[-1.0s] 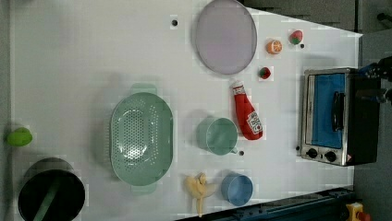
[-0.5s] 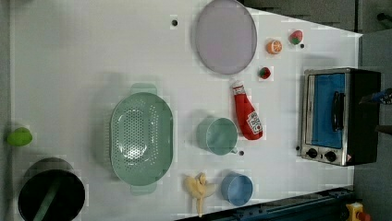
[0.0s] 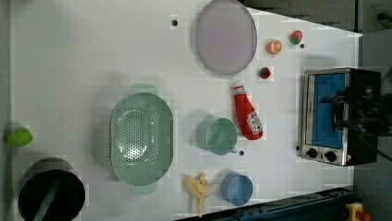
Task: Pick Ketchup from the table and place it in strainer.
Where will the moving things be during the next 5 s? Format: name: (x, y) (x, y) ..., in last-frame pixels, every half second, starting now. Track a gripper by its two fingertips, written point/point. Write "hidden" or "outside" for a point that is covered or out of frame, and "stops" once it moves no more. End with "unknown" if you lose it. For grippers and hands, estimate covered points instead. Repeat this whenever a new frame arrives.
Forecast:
red ketchup bottle: (247, 112) (247, 112) (247, 112) (247, 113) (247, 111) (252, 110) (271, 112) (278, 99) (227, 116) (156, 142) (134, 146)
black two-finger gripper: (321, 100)/(335, 123) (278, 125)/(299, 130) (262, 120)/(279, 124) (247, 121)/(262, 123) (238, 124)/(252, 125) (245, 121)/(256, 123) (265, 124)/(276, 125) (269, 115)/(283, 118) (215, 133)/(229, 137) (143, 160)/(157, 163) (125, 154)/(139, 156)

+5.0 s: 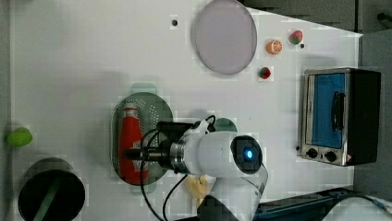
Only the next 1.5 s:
black two-finger gripper: (124, 153)/(138, 155) (161, 136)/(183, 143) (240, 119)/(263, 137) (284, 110)/(307, 134)

